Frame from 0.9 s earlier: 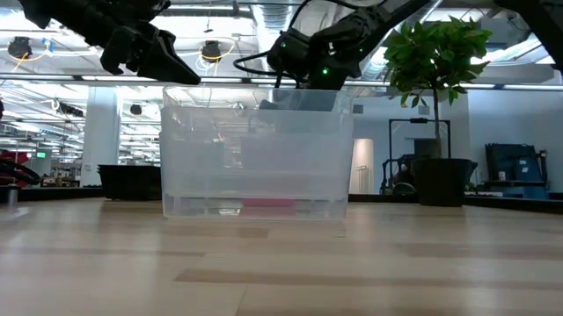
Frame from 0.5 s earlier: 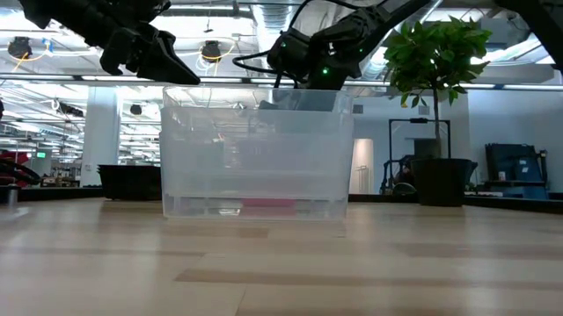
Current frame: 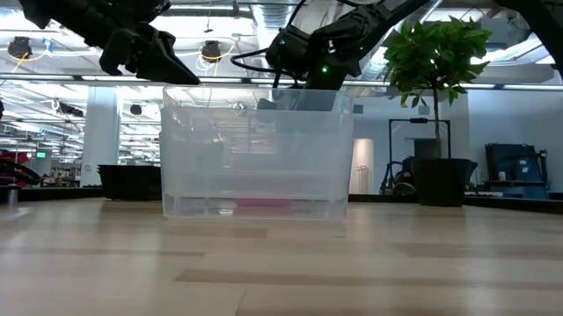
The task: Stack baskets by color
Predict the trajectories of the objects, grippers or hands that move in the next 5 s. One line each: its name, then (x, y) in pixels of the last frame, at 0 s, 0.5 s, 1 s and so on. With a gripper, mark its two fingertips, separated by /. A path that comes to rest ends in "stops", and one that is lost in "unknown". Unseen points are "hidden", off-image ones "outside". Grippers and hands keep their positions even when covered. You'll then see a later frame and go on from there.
left gripper: (200, 82)/(196, 84) (199, 83)/(195, 85) (210, 46)/(206, 48) outside outside (146, 16)/(144, 21) (149, 55)/(148, 61) (148, 68)/(148, 75) (143, 70)/(143, 76) (142, 80)/(141, 85) (142, 86)/(140, 90)
right gripper: (283, 159)/(308, 165) (273, 121)/(297, 130) (270, 29)/(283, 43) outside outside (400, 42)/(402, 47) (407, 67)/(409, 73) (416, 86)/(418, 91) (436, 94)/(437, 99) stops

